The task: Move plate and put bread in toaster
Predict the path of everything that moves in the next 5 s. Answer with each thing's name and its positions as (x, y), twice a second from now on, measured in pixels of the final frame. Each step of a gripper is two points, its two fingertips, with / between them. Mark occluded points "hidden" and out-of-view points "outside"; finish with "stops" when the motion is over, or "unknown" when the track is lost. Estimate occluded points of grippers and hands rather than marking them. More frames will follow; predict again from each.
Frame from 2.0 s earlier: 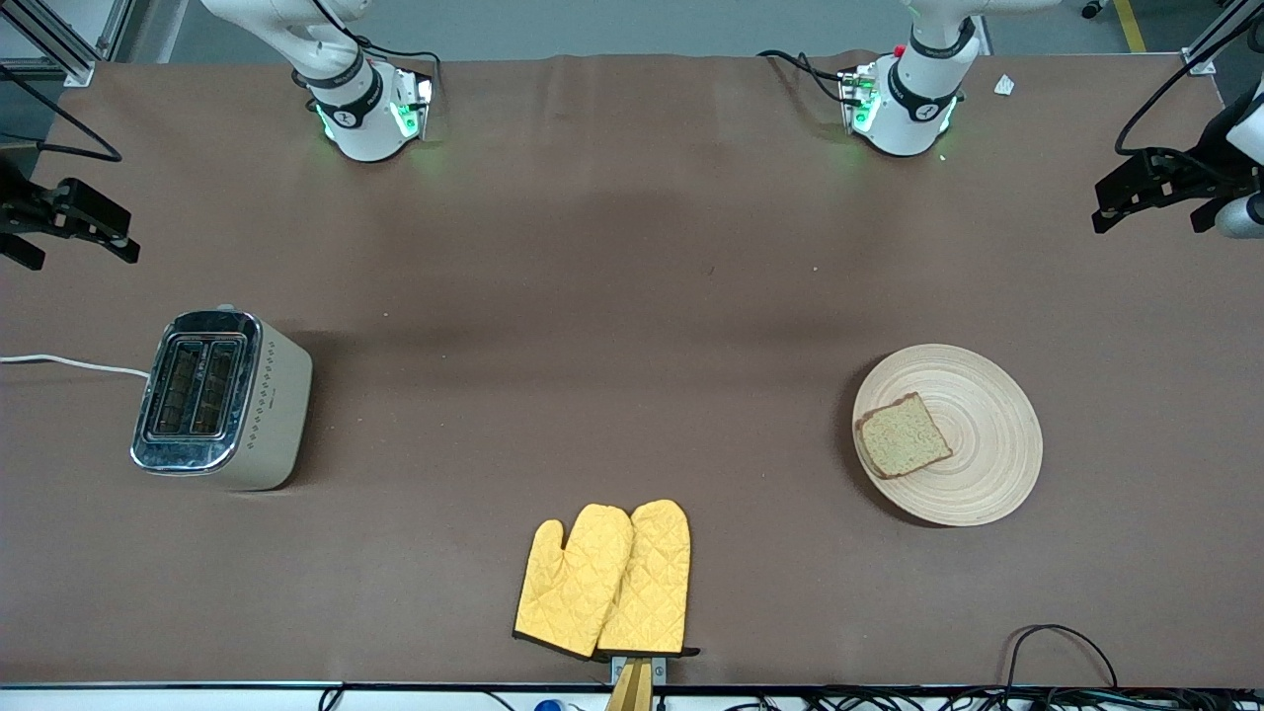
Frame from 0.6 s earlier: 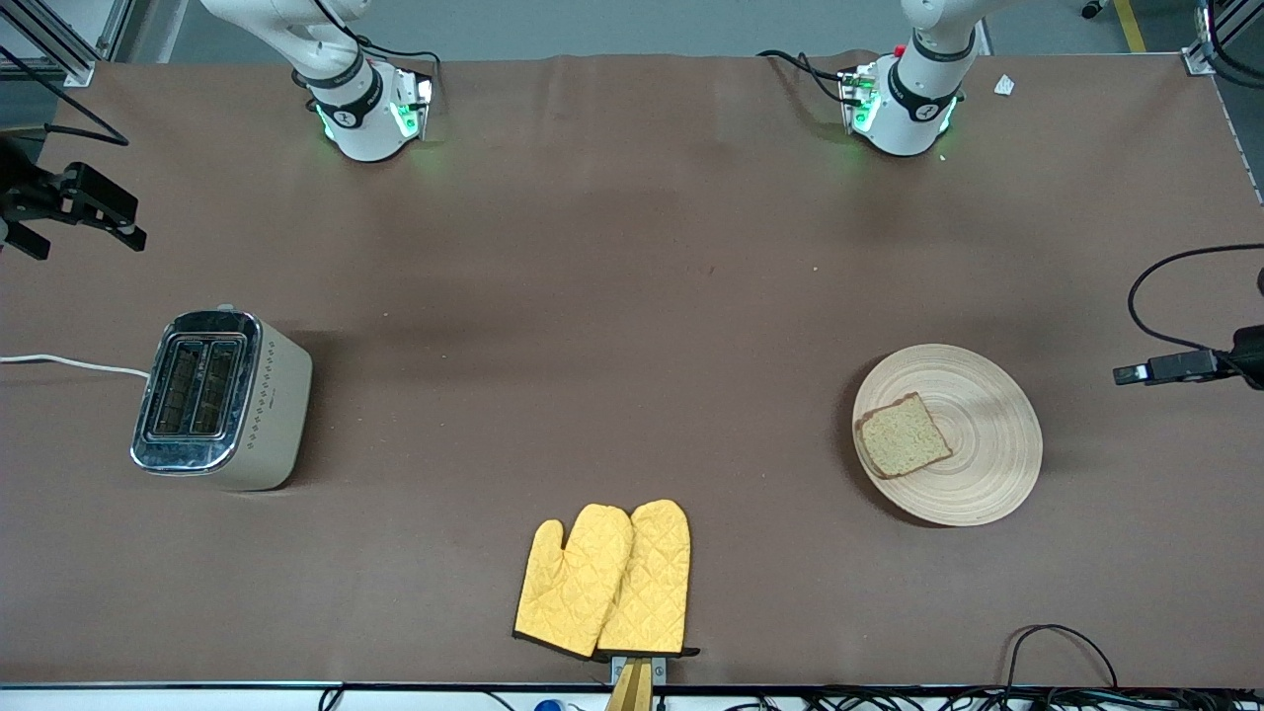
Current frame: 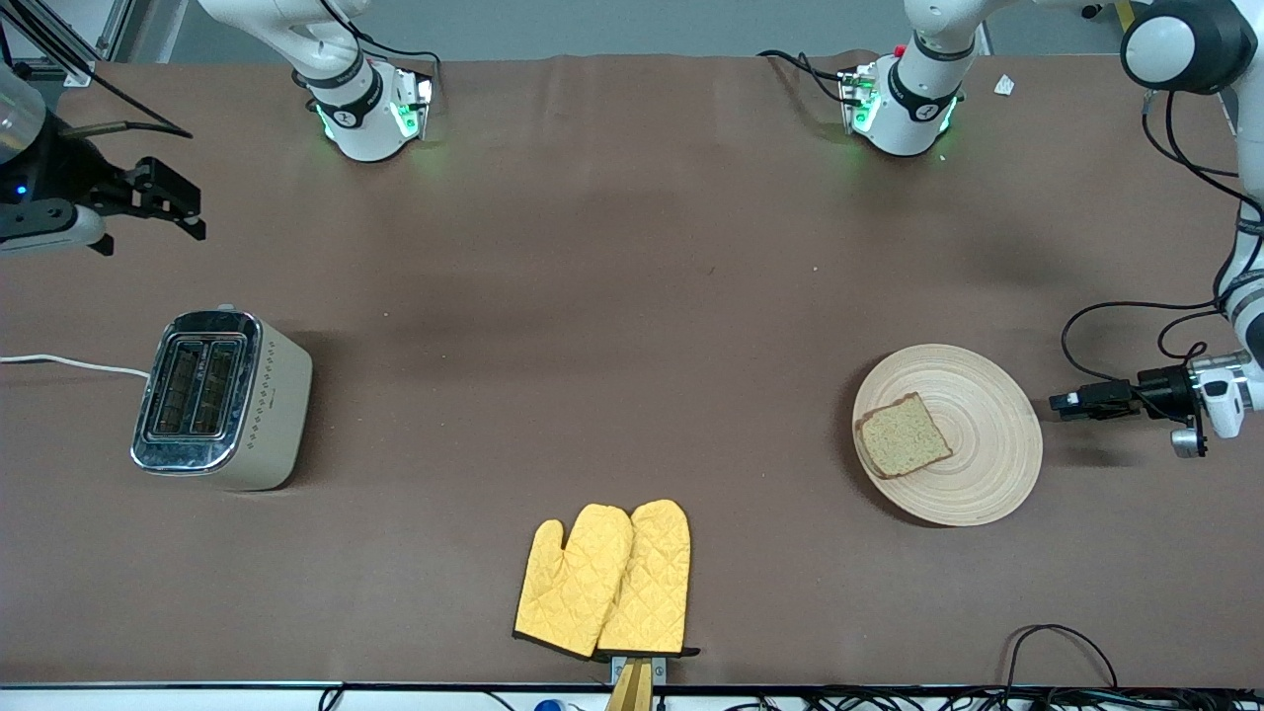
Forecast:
round wooden plate: (948, 434) (948, 434) (948, 434) (937, 432) (873, 422) (771, 404) (672, 396) (606, 380) (585, 368) stops
slice of bread: (903, 436) (903, 436) (903, 436) (892, 431) (828, 413) (727, 391) (629, 388) (564, 375) (542, 362) stops
robot's left gripper: (1052, 405)/(1061, 415) (1037, 419)/(1042, 426) (1029, 425)/(1032, 429) (1019, 430)/(1020, 431) (958, 432)/(958, 434) (851, 425)/(852, 427) (752, 408)/(754, 410) (680, 385)/(682, 386) (660, 371)/(662, 372) (659, 382)/(664, 384) (690, 411)/(707, 422)
robot's right gripper: (116, 249)/(201, 235) (114, 240)/(199, 227) (105, 230)/(191, 218) (108, 229)/(193, 216) (105, 229)/(191, 217) (130, 252)/(212, 239) (256, 346)/(324, 331) (340, 385)/(401, 374) (417, 382)/(469, 374) (446, 361)/(496, 355) (468, 357)/(506, 352)

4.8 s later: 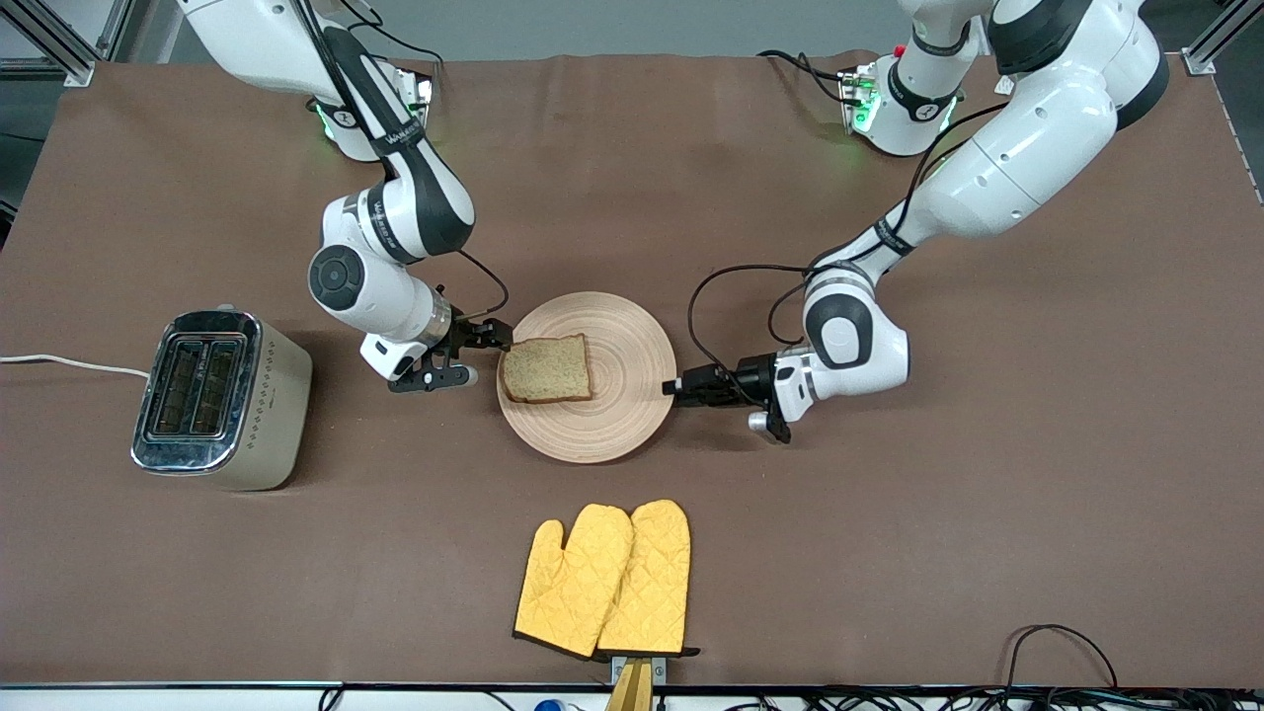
slice of bread: (547, 369) (547, 369) (547, 369) (547, 369) (549, 369) (544, 368) (507, 361) (471, 354) (419, 342) hidden hidden
robot's left gripper: (664, 391)/(677, 400) (757, 446)/(774, 457) (839, 440)/(860, 452) (888, 386)/(940, 387) (1008, 308)/(1088, 299) (1108, 272)/(1203, 267) (1109, 250)/(1199, 248) (1104, 239)/(1192, 237) stops
robot's right gripper: (458, 354)/(506, 347) (474, 361)/(506, 357) (487, 364)/(517, 361) (493, 367)/(517, 365) (499, 369)/(516, 367) (502, 369)/(514, 368) (511, 369)/(513, 369) (485, 369)/(487, 369) (364, 340)/(365, 339) (195, 331)/(197, 331) (75, 368)/(77, 368)

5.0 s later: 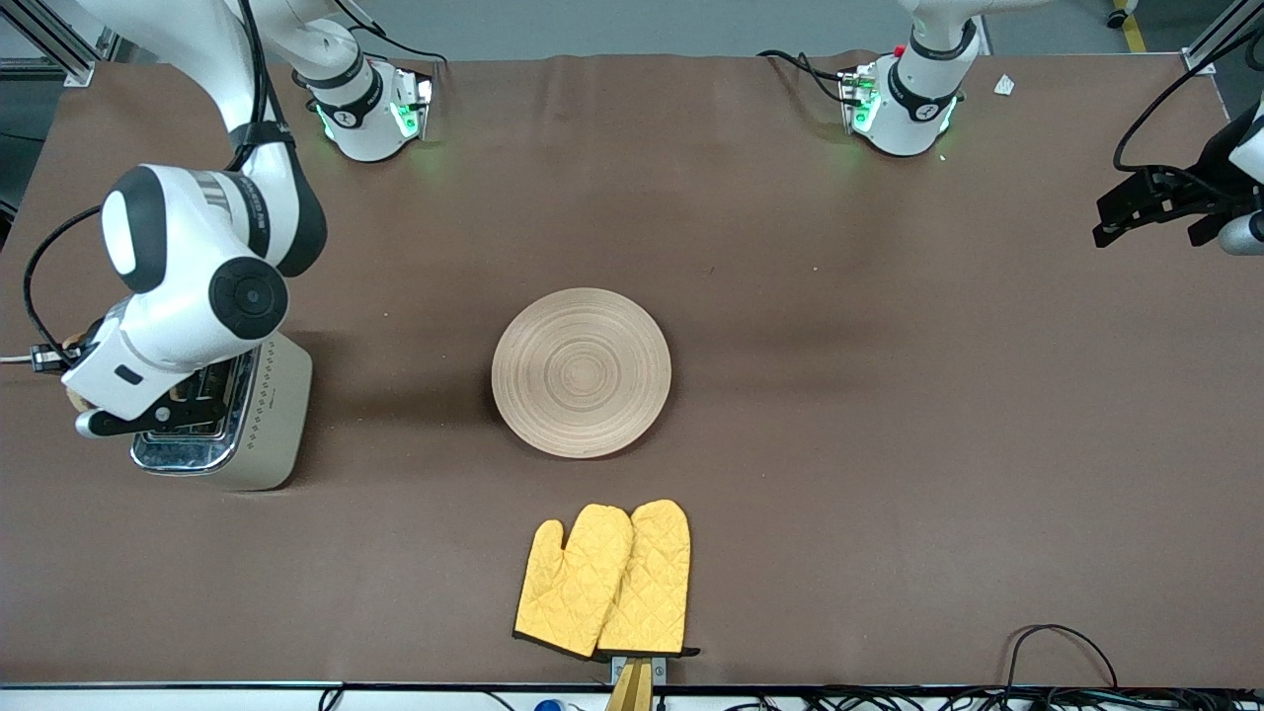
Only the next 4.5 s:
robot's right gripper: (74, 368)/(76, 368) (100, 386)/(102, 386) (126, 391)/(129, 390) (185, 387)/(188, 387) (177, 395)/(180, 395) (194, 404)/(196, 404) (178, 405)/(207, 402) (118, 375)/(203, 379) (45, 299)/(126, 311) (55, 229)/(125, 239)

